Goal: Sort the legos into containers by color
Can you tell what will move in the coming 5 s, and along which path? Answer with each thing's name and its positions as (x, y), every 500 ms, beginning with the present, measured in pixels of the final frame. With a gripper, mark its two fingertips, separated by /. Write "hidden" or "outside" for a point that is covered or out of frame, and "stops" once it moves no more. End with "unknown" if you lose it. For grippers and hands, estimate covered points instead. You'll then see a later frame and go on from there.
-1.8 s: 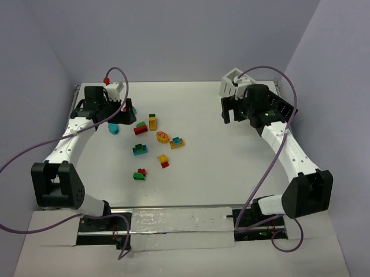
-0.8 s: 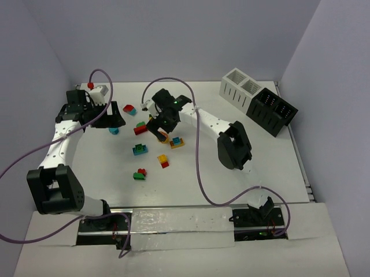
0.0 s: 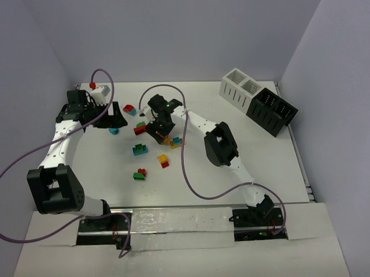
orange-yellow oval lego: (162, 137) (163, 137) (187, 93) (223, 52) hidden hidden (235, 80) hidden hidden hidden hidden
robot's left gripper: (112, 123)/(127, 123) (112, 123)/(127, 123) (112, 116)/(127, 116) (113, 106)/(129, 108) (113, 104)/(128, 105) (112, 106)/(128, 107) (112, 105)/(128, 106) (134, 111)/(149, 114) (149, 120)/(159, 120) (147, 121)/(157, 121) (149, 124)/(158, 124)
robot's right gripper: (159, 144)/(167, 133) (160, 139)/(164, 133) (180, 97)/(188, 94) (221, 54)/(230, 54) (235, 62)/(244, 63) (234, 67)/(242, 68) (232, 66)/(247, 69) (215, 69)/(233, 69) (218, 86)/(237, 85) stops

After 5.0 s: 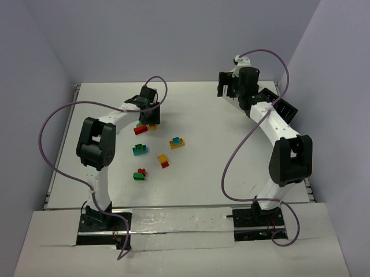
long yellow lego brick: (153, 123) (154, 124) (167, 126) (173, 127) (172, 129) (172, 131) (172, 131) (168, 123) (163, 110) (163, 102) (163, 102)
green lego brick: hidden hidden (178, 122) (179, 124) (179, 126) (178, 128) (179, 128) (197, 119) (218, 109) hidden hidden
robot's left gripper: (148, 124)/(158, 124) (150, 124)/(156, 124) (168, 122)/(171, 125) (173, 123)/(173, 129) (172, 128)/(172, 133) (172, 129)/(171, 134) (172, 129)/(171, 134) (165, 121)/(165, 126) (161, 106)/(163, 111) (160, 100)/(163, 104) (160, 100)/(164, 104)
robot's right gripper: (219, 88)/(237, 86) (217, 88)/(236, 87) (199, 101)/(211, 96) (184, 122)/(186, 113) (181, 132)/(182, 120) (177, 132)/(177, 120) (178, 130)/(178, 124) (193, 129)/(194, 124) (227, 91)/(232, 87) (250, 81)/(257, 80) (249, 82)/(258, 81)

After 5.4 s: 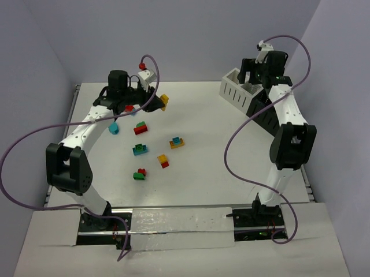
long yellow lego brick: (164, 102) (173, 107) (175, 107) (176, 108) (203, 92) (235, 74) (239, 76) (236, 81) (235, 81) hidden hidden
flat yellow lego plate: (177, 144) (177, 144) (177, 144) (177, 144) (177, 144) (177, 144) (177, 144) (177, 144) (177, 144) (177, 144) (177, 136)
robot's left gripper: (162, 101)/(165, 105) (170, 103)/(173, 108) (174, 107)/(177, 112) (175, 107)/(178, 113) (165, 100)/(176, 115) (154, 97)/(168, 105) (150, 96)/(165, 103) (160, 115)/(170, 124) (174, 137)/(180, 146) (175, 138)/(179, 145) (175, 140)/(178, 144)
robot's right gripper: (237, 77)/(254, 76) (184, 102)/(194, 99) (173, 108)/(181, 104) (175, 109)/(178, 108) (191, 97)/(195, 96) (239, 72)/(244, 72) (236, 73)/(243, 73) (228, 73)/(244, 73) (232, 74)/(250, 72) (231, 81)/(249, 80) (231, 82)/(249, 80)

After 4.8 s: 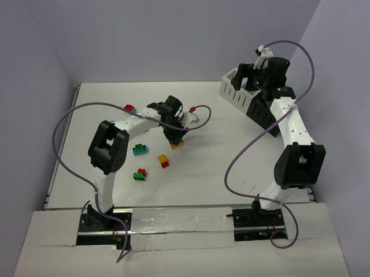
flat yellow lego plate: (177, 144) (177, 120) (180, 109) (183, 111) (184, 112) (201, 96) (220, 83) (233, 80) (235, 80) hidden hidden
small blue lego brick: hidden (175, 121) (176, 111) (179, 114) (180, 115) (179, 115) (179, 112) (179, 106) (178, 105) (177, 106) hidden
robot's left gripper: (175, 141)/(178, 145) (173, 116)/(176, 122) (174, 110)/(177, 116) (178, 112)/(182, 118) (179, 113)/(182, 119) (179, 112)/(182, 118) (177, 109)/(180, 115) (176, 103)/(180, 108) (176, 103)/(180, 108) (174, 103)/(178, 109) (179, 108)/(183, 114)
robot's right gripper: (232, 81)/(250, 80) (215, 97)/(229, 96) (193, 108)/(201, 105) (186, 112)/(193, 109) (184, 112)/(187, 111) (196, 100)/(200, 99) (232, 66)/(236, 66) (235, 71)/(239, 71) (224, 70)/(238, 71) (183, 97)/(191, 92) (176, 111)/(182, 108)

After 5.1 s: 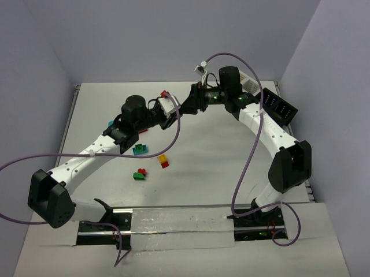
robot's left gripper: (179, 108)/(182, 114) (173, 101)/(184, 118) (164, 99)/(178, 112) (162, 102)/(177, 113) (157, 103)/(173, 112) (140, 98)/(157, 103) (125, 108)/(139, 113) (162, 135)/(156, 150) (168, 150)/(157, 161) (169, 152)/(159, 161) (168, 156)/(160, 162)
robot's right gripper: (176, 111)/(182, 108) (181, 111)/(183, 110) (268, 97)/(273, 97) (288, 103)/(293, 104) (282, 102)/(288, 102) (275, 107)/(291, 108) (258, 84)/(276, 81) (241, 93)/(258, 90) (240, 100)/(257, 96) stops

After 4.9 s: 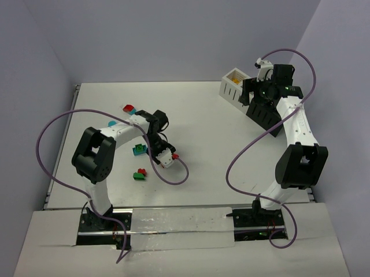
small yellow lego brick: hidden hidden (174, 127) (173, 103) (177, 109) (179, 112) (177, 109) (167, 95) (171, 92) (171, 94) (171, 103)
red lego brick: (164, 163) hidden (178, 129) (178, 106) (182, 113) (185, 116) (192, 115) (228, 105) (267, 92) (269, 98) hidden
robot's left gripper: (168, 156)/(160, 162) (166, 157)/(161, 161) (174, 122)/(174, 129) (171, 102)/(174, 106) (177, 109)/(178, 114) (180, 111)/(181, 117) (180, 111)/(181, 117) (165, 94)/(168, 99) (170, 91)/(174, 96) (169, 92)/(173, 97) (172, 105)/(175, 112)
robot's right gripper: (240, 100)/(257, 97) (240, 100)/(257, 97) (216, 101)/(229, 99) (199, 97)/(207, 90) (184, 115)/(186, 99) (184, 120)/(185, 109) (185, 118)/(186, 111) (228, 106)/(232, 102) (268, 91)/(274, 90) (265, 95)/(278, 92) (228, 81)/(240, 80)

